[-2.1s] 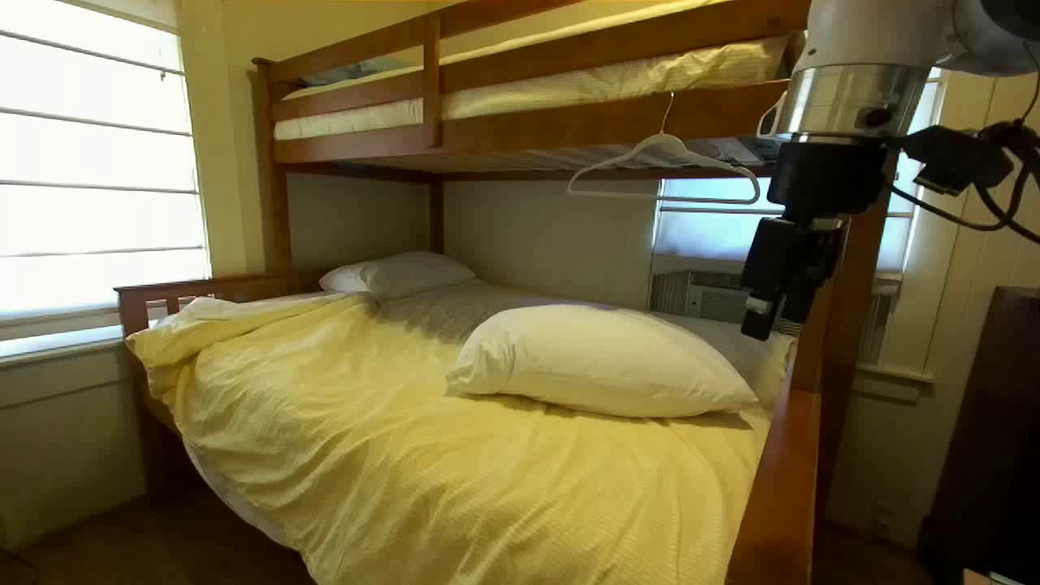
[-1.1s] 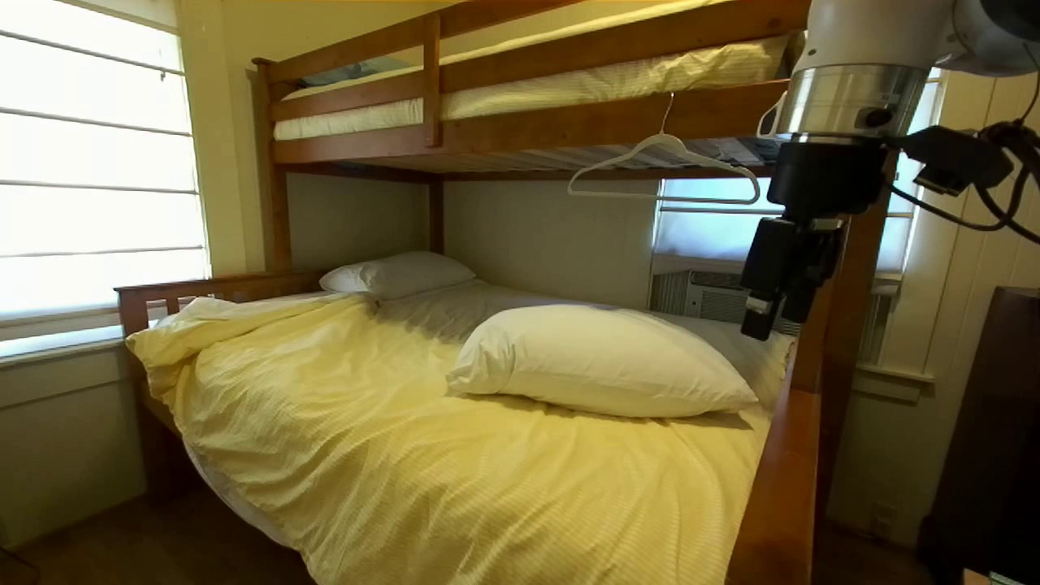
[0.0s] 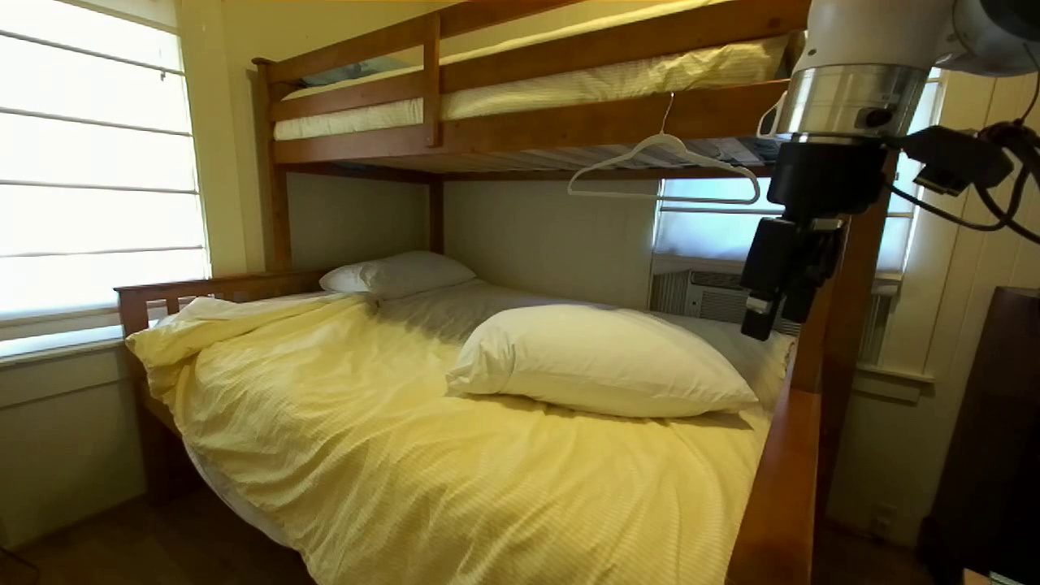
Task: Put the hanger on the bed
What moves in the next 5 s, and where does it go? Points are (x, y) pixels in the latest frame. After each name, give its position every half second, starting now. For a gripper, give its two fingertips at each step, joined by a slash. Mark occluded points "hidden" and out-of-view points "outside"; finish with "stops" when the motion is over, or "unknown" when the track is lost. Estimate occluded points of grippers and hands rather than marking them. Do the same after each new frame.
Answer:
gripper: (792, 321)/(755, 335) (792, 321)/(755, 335) (775, 267)/(725, 275) (774, 175)/(718, 179) (761, 163)/(704, 172) (750, 146)/(695, 157) (736, 114)/(684, 128) (730, 119)/(679, 134) (730, 139)/(683, 154) (731, 149)/(688, 162) (727, 155)/(695, 165)

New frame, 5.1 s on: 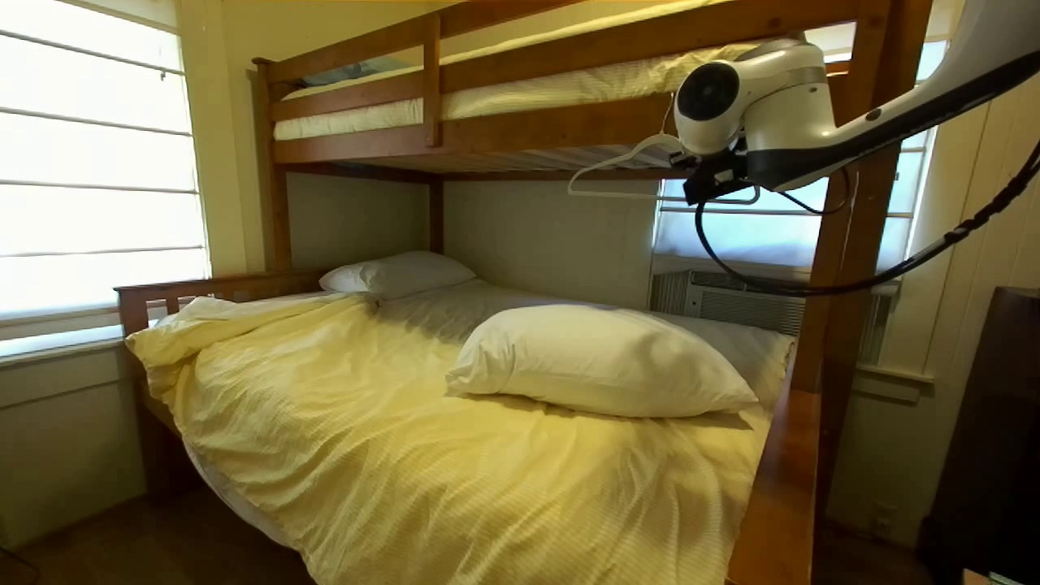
grey clothes hanger: (665, 164) (666, 163) (668, 163) (665, 156) (659, 148) (653, 140) (644, 147) (617, 168) (592, 196) (574, 222) (559, 267)
gripper: (726, 156)/(696, 166) (730, 158)/(700, 169) (739, 157)/(711, 167) (738, 160)/(714, 169) (726, 162)/(720, 164) (708, 167)/(706, 168) (677, 202)/(675, 203) (660, 221)/(658, 222) (642, 251)/(640, 252) (620, 278)/(618, 279) (609, 321)/(608, 322)

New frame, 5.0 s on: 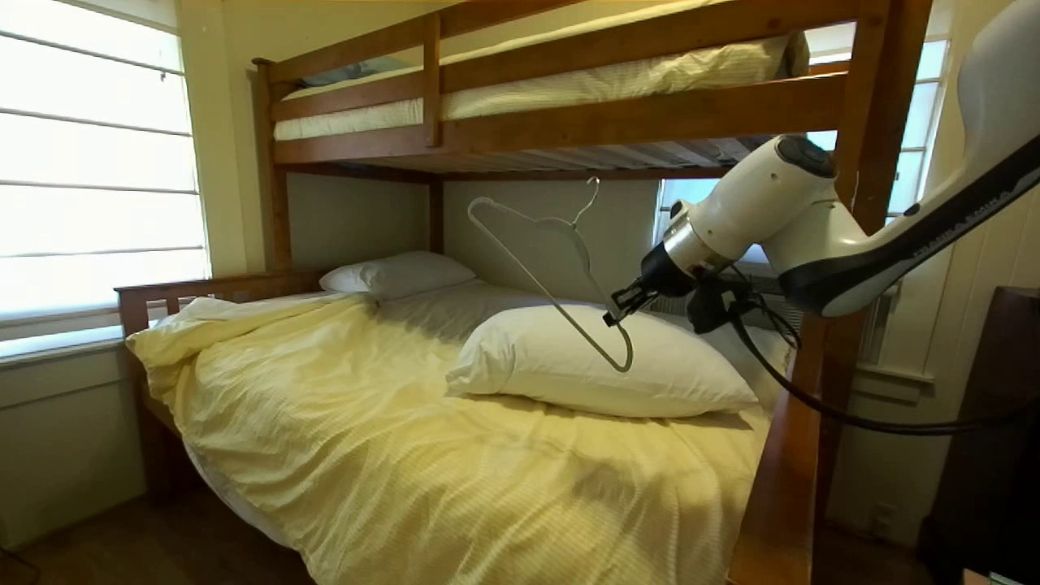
grey clothes hanger: (559, 267) (561, 298) (561, 333) (544, 372) (535, 389) (535, 386) (534, 394) (538, 386) (544, 385) (546, 398) (546, 398)
gripper: (609, 321)/(608, 322) (613, 348)/(611, 349) (614, 380)/(613, 381) (597, 444)/(596, 445) (591, 416)/(590, 417) (591, 417)/(590, 418) (592, 426)/(591, 427) (595, 402)/(594, 403) (613, 377)/(612, 377) (615, 384)/(608, 388) (658, 350)/(643, 360)

